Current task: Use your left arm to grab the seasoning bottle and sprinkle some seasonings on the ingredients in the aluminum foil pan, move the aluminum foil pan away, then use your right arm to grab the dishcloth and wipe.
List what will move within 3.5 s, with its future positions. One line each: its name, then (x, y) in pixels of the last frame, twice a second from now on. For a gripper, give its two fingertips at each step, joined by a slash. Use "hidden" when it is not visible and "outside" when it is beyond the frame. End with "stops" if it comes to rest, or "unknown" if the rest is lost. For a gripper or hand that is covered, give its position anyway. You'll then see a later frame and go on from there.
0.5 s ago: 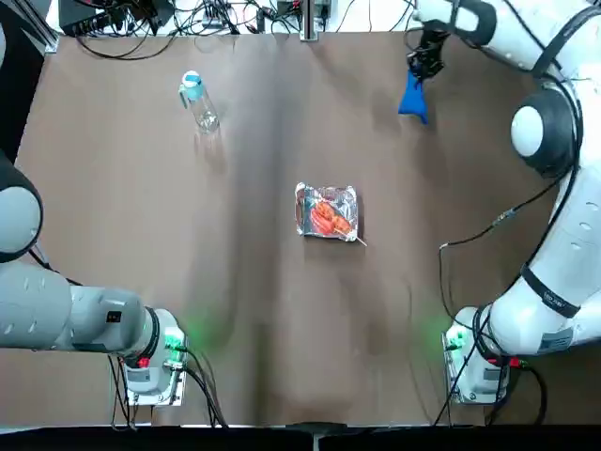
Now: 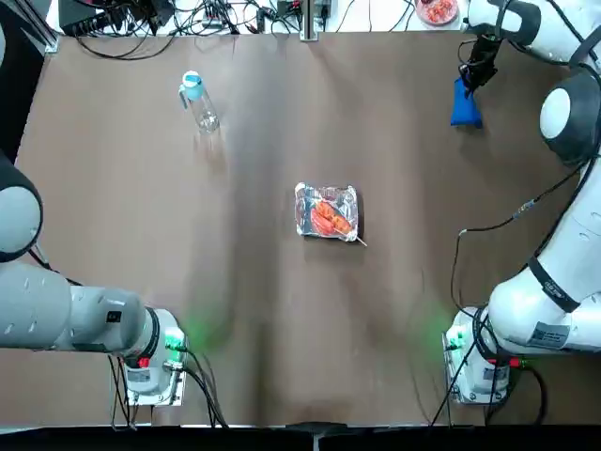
blue dishcloth: (465, 106) (462, 116) (459, 125) (457, 130) stops
right gripper: (465, 96)/(468, 97) (461, 106)/(464, 107) (457, 116)/(461, 116) (457, 95)/(475, 96) (460, 49)/(486, 43) (470, 43)/(499, 37) (480, 38)/(511, 31) (485, 35)/(517, 27)

